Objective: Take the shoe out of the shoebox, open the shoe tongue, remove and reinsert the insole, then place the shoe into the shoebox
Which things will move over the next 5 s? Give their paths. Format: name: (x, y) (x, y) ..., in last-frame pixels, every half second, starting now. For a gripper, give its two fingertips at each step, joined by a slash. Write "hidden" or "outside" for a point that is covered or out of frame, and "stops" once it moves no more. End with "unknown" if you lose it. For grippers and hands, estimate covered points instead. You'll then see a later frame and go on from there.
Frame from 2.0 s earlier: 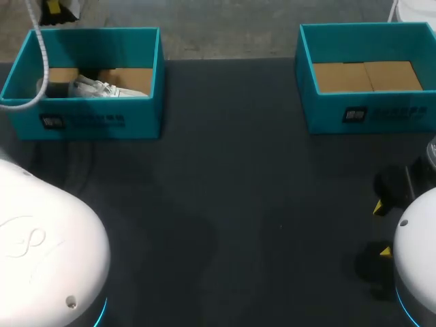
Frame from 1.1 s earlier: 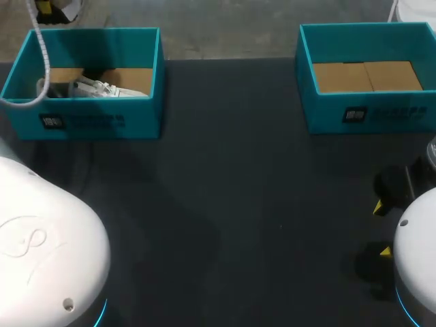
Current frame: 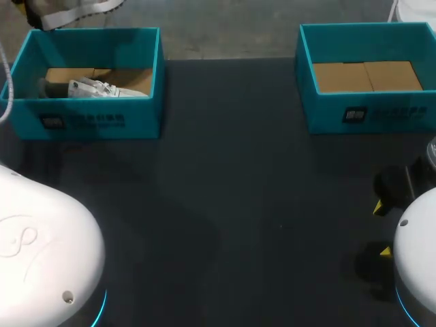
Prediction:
beige sneaker: (74, 1) (76, 3) (74, 8) (76, 16) (79, 30) (81, 41) (84, 44) (86, 47) (89, 48) (92, 49) (94, 53)
robot's left gripper: (30, 10)/(24, 12) (23, 7)/(16, 8) (18, 12)/(11, 13) (21, 17)/(14, 17) (30, 30)/(23, 30) (29, 44)/(22, 43) (33, 50)/(27, 49) (36, 44)/(29, 44) (41, 45)/(35, 45) (43, 50)/(36, 50) (47, 51)/(40, 51)

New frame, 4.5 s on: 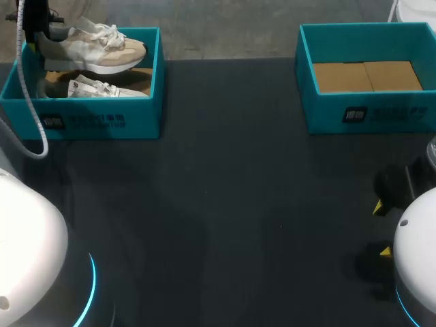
beige sneaker: (92, 49) (94, 53) (95, 58) (98, 63) (100, 65) (102, 66) stops
robot's left gripper: (43, 50)/(36, 50) (47, 51)/(40, 51) (48, 57)/(42, 57) (51, 64)/(44, 63) (54, 69)/(48, 68) (58, 70)/(52, 70) (59, 71)/(53, 71) (67, 69)/(46, 69) (71, 59)/(41, 61) (65, 48)/(35, 50) (53, 49)/(21, 49)

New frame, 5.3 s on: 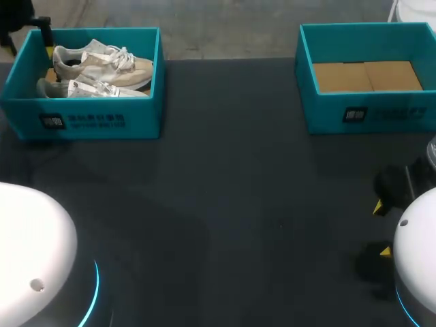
robot's left gripper: (49, 55)/(16, 55) (42, 68)/(8, 67) (45, 72)/(12, 71) (50, 80)/(17, 80) (51, 88)/(23, 87) (56, 93)/(27, 92) (59, 97)/(30, 97) (59, 101)/(33, 101) (59, 104)/(35, 104) (51, 106)/(39, 105) (48, 105)/(42, 104)

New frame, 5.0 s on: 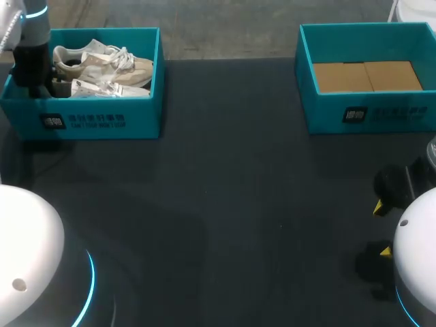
white sneaker with black logo: (95, 98) (88, 89) (82, 80) (81, 70) (73, 49) (72, 45) (75, 55) (78, 68) (81, 85) (103, 141) (139, 189)
robot's left gripper: (48, 105)/(42, 104) (40, 97)/(33, 96) (32, 88)/(25, 88) (32, 76)/(26, 76) (20, 52)/(13, 52) (10, 47)/(2, 46) (2, 51)/outside (6, 77)/outside (3, 88)/outside (27, 143)/(17, 141) (66, 183)/(57, 181)

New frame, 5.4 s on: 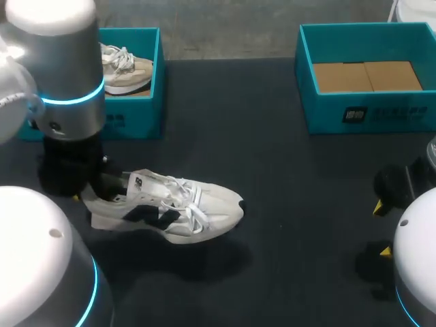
white sneaker with black logo: (162, 207) (170, 214) (197, 225) (218, 229) (233, 237) (237, 235) (240, 234) (244, 234) (243, 230) stops
robot's left gripper: (90, 198)/(81, 196) (95, 198)/(86, 196) (127, 225)/(119, 224) (151, 224)/(143, 223) (167, 229)/(159, 228) (172, 229)/(164, 227) (176, 228)/(168, 226) (180, 228)/(172, 226) (180, 222)/(172, 220) (179, 223)/(172, 221) (189, 225)/(165, 219)

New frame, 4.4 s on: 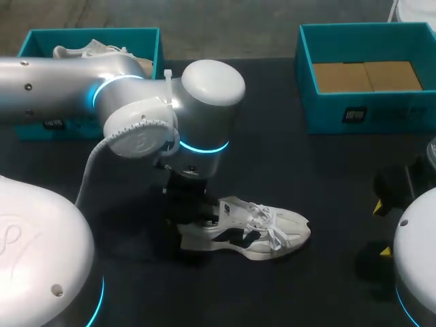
robot's left gripper: (179, 223)/(172, 221) (186, 225)/(167, 220) (195, 218)/(157, 212) (171, 203)/(129, 209) (154, 195)/(115, 213) (155, 192)/(116, 212) (135, 192)/(104, 220) (127, 194)/(111, 226) (131, 204)/(119, 237) (130, 207)/(116, 239) (133, 212)/(123, 243)

